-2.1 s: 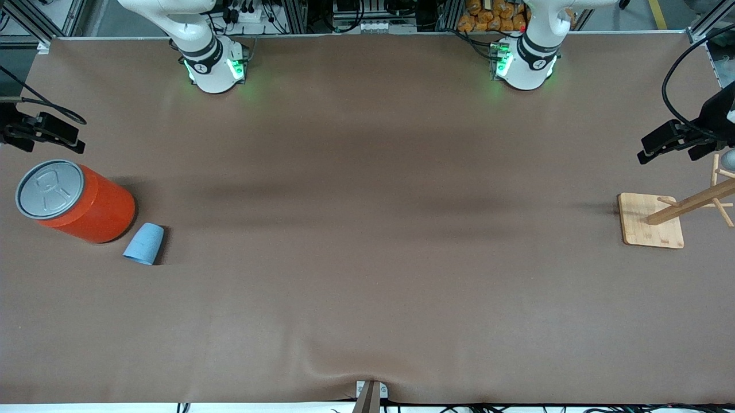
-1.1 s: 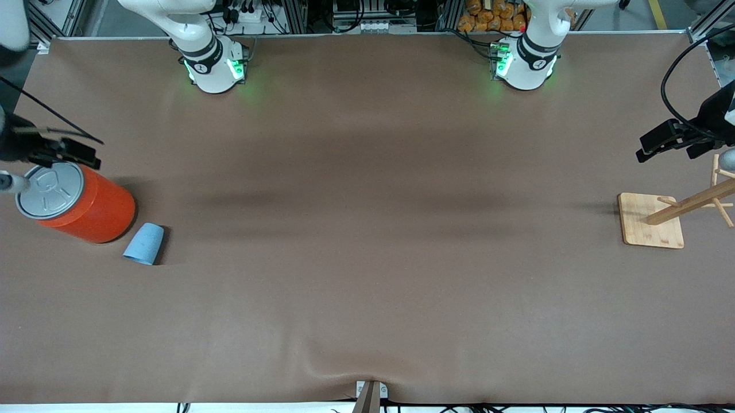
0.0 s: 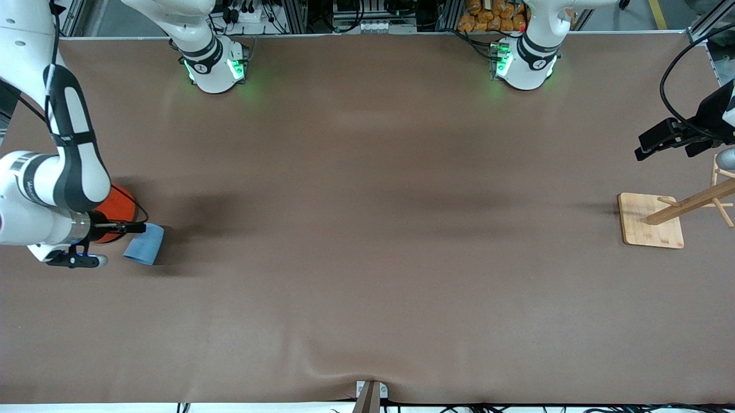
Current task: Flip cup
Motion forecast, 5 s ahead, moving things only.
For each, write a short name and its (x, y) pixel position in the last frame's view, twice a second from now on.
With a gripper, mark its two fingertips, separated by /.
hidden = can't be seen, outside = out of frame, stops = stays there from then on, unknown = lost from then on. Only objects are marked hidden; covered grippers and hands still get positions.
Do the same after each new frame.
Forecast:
blue cup: (145, 244) (147, 247) (149, 250) (166, 252) (210, 251) (275, 235) (340, 220) (364, 219) (366, 224) stops
robot's left gripper: (639, 157)/(685, 153) (638, 157)/(684, 153) (639, 157)/(685, 153) (639, 156)/(685, 152) (639, 156)/(685, 152) (638, 154)/(684, 150) (635, 154)/(680, 150) (633, 154)/(678, 150) (631, 154)/(676, 152) (614, 161)/(653, 159) (574, 178)/(602, 178)
robot's right gripper: (111, 226)/(142, 228) (124, 235)/(154, 236) (137, 237)/(165, 238) (143, 248)/(166, 239) (195, 249)/(214, 229) (281, 236)/(291, 212) (338, 229)/(339, 208) (358, 232)/(355, 212) (360, 235)/(356, 210) (355, 233)/(356, 207) (313, 216)/(327, 189)

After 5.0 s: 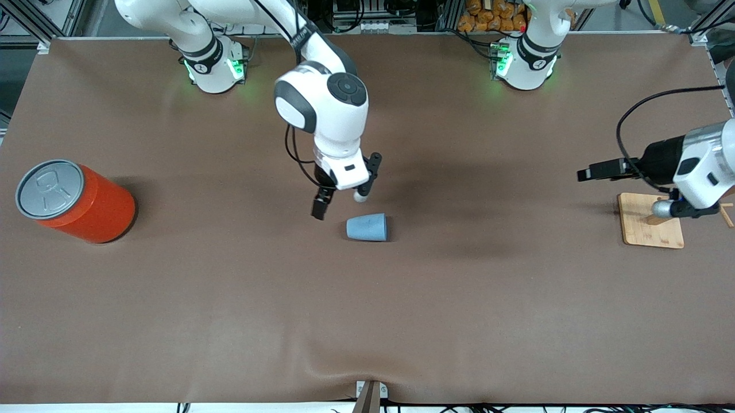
blue cup: (367, 227) (367, 227) (367, 227) (367, 227) (367, 227) (367, 227) (367, 227) (367, 227) (370, 230) (372, 233) (384, 233)
robot's left gripper: (578, 177)/(607, 176) (515, 195)/(535, 194) (468, 207)/(482, 207) (425, 218)/(436, 217) (399, 221)/(410, 218) (384, 224)/(394, 221) (377, 224)/(387, 221) (369, 229)/(379, 227) (369, 232)/(372, 232) (374, 238)/(374, 238) (389, 240)/(390, 240)
robot's right gripper: (318, 218)/(330, 191) (242, 222)/(271, 196) (179, 215)/(216, 193) (118, 197)/(161, 180) (90, 191)/(137, 177) (84, 184)/(130, 178) (88, 177)/(131, 176) (81, 167)/(122, 171) (72, 161)/(119, 161) (34, 155)/(80, 156) (42, 152)/(87, 156)

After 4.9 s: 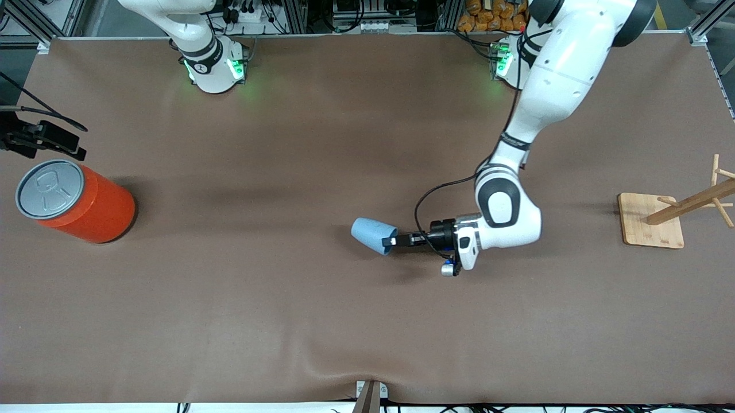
blue cup: (373, 235) (425, 226) (491, 221) (538, 226) (540, 224) (539, 218) stops
robot's left gripper: (382, 242)/(383, 242) (426, 234)/(427, 234) (493, 223)/(494, 223) (533, 229)/(535, 229) (539, 226)/(540, 226) (528, 224)/(544, 223) (525, 221)/(556, 218) (546, 215)/(581, 210) (570, 217)/(607, 211) (586, 216)/(623, 209) (595, 196)/(634, 189)

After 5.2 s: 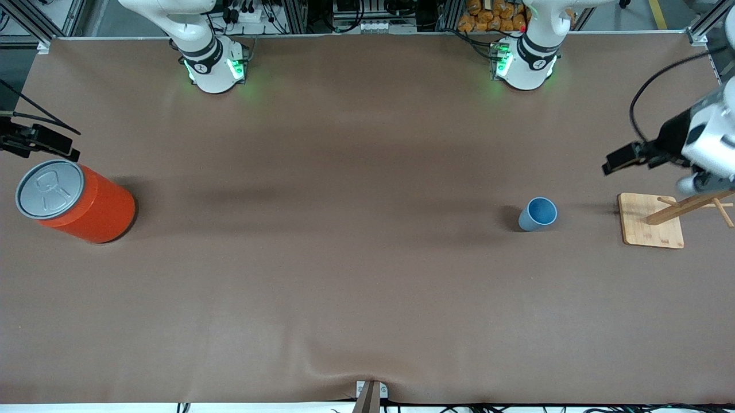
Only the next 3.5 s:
robot's left gripper: (607, 171)/(647, 164) (633, 154)/(675, 148) (641, 154)/(684, 147) (641, 153)/(685, 146) (641, 153)/(685, 147) (639, 154)/(682, 147) (635, 153)/(678, 147) (624, 150)/(669, 145)

